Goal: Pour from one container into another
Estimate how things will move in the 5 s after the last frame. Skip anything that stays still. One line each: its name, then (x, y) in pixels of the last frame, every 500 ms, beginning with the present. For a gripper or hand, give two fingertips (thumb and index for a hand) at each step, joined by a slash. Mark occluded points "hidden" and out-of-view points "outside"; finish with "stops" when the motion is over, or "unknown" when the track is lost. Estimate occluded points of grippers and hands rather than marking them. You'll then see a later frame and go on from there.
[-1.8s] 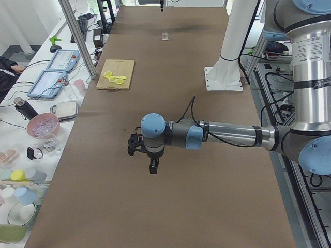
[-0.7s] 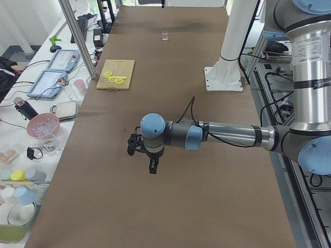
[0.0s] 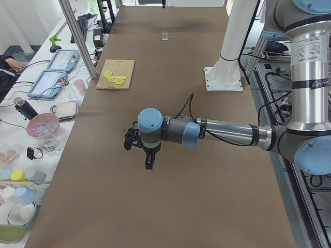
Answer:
person's hand: (23, 66)/(27, 68) outside outside outside outside outside outside outside (5, 69)/(2, 73) (7, 72)/(4, 76) (10, 75)/(7, 80)
robot's left gripper: (151, 166)/(155, 148) (144, 163)/(149, 146) (135, 156)/(139, 139) (130, 145)/(133, 129) (128, 128)/(130, 114) (123, 118)/(124, 105) (124, 113)/(123, 100) (128, 112)/(126, 100) (139, 117)/(137, 105) (150, 124)/(148, 112) (152, 129)/(150, 117)
robot's right gripper: (164, 9)/(164, 5) (164, 9)/(164, 5) (163, 9)/(163, 5) (163, 9)/(163, 5) (163, 10)/(162, 6) (166, 14)/(164, 10) (171, 16)/(166, 13) (172, 20)/(166, 16) (170, 24)/(164, 20) (170, 26)/(164, 22) (170, 31)/(163, 28)

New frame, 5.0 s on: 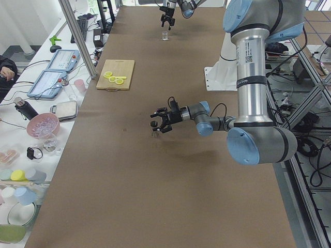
steel jigger: (154, 129) (154, 129) (154, 129) (154, 129) (154, 129) (154, 125) (154, 117) (155, 108) (157, 101) (160, 93) (160, 82)
person's hand: (10, 75)/(7, 80) (11, 76)/(8, 81) (13, 76)/(11, 81) (15, 76)/(14, 81) stops
robot's left gripper: (153, 130)/(150, 117) (153, 132)/(151, 120) (152, 134)/(150, 122) (152, 136)/(150, 125) (150, 133)/(149, 128) (150, 132)/(149, 129) (150, 125)/(149, 123) (150, 112)/(150, 109) (152, 104)/(152, 102) (155, 97)/(156, 96) (155, 84)/(157, 82)
robot's right gripper: (169, 31)/(163, 28) (169, 32)/(163, 29) (169, 33)/(163, 30) (169, 35)/(163, 32) (169, 37)/(162, 33) (168, 38)/(161, 35) (168, 39)/(161, 36) (168, 40)/(162, 37) stops

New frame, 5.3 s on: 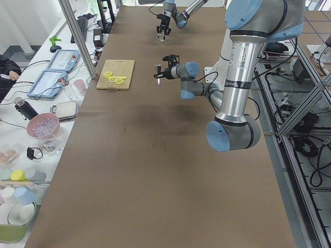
small clear glass beaker: (161, 36) (157, 39) (152, 41) (153, 43) (155, 43) (158, 42) (161, 41) (162, 41) stops
robot's left gripper: (154, 76)/(157, 76) (150, 69)/(153, 68) (149, 66)/(152, 66) (156, 62)/(158, 62) (161, 59)/(164, 59) stops
robot's right gripper: (164, 41)/(159, 40) (159, 42)/(155, 42) (155, 46)/(150, 46) (156, 47)/(150, 47) (159, 49)/(153, 49) (162, 48)/(156, 48) (165, 45)/(159, 46) (168, 46)/(163, 46) stops

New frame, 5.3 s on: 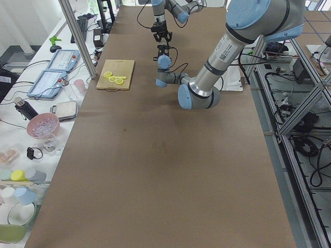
small clear glass beaker: (164, 41) (164, 41) (164, 41) (164, 41) (164, 41) (164, 40) (163, 40) (161, 39) (160, 33) (157, 31) (154, 30)
robot's right gripper: (168, 48)/(163, 48) (169, 48)/(163, 48) (169, 48)/(163, 48) (169, 48)/(164, 48) (170, 47)/(164, 47) (170, 46)/(164, 47) (169, 46)/(163, 46) (165, 46)/(159, 46) (163, 38)/(158, 38) (162, 34)/(157, 33) (157, 31)/(152, 30)

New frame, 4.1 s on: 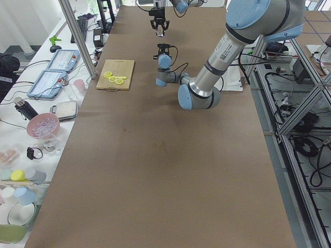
steel jigger: hidden hidden hidden (149, 63) (146, 67) (142, 71) (140, 78) (139, 86) (137, 96) (135, 107) (135, 112)
small clear glass beaker: (160, 32) (157, 31) (153, 30) (152, 30) (155, 30) (157, 31) (158, 31) (159, 32) stops
robot's left gripper: (161, 57)/(163, 57) (157, 57)/(160, 57) (154, 60)/(156, 60) (147, 62)/(150, 62) (142, 66)/(144, 66) (137, 73)/(139, 72) (135, 80)/(137, 79) (134, 89)/(135, 87) (132, 101)/(133, 99) (131, 110)/(131, 108) (131, 117)/(130, 115)
robot's right gripper: (164, 37)/(158, 37) (162, 33)/(156, 32) (156, 32)/(151, 31) (154, 35)/(149, 34) (157, 36)/(153, 34) (159, 35)/(155, 34) (160, 35)/(156, 34) (161, 36)/(157, 35) stops

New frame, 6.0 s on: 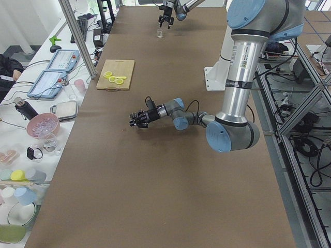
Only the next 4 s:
robot's left gripper: (130, 125)/(130, 123) (130, 126)/(130, 124) (131, 128)/(130, 122) (133, 129)/(130, 118) (133, 127)/(131, 116) (135, 125)/(132, 113) (137, 119)/(134, 108) (140, 110)/(139, 100) (147, 104)/(149, 96)
robot's right gripper: (168, 30)/(161, 29) (170, 23)/(164, 21) (170, 18)/(166, 16) (168, 17)/(166, 14) (167, 16)/(167, 12) (169, 11)/(170, 7) stops

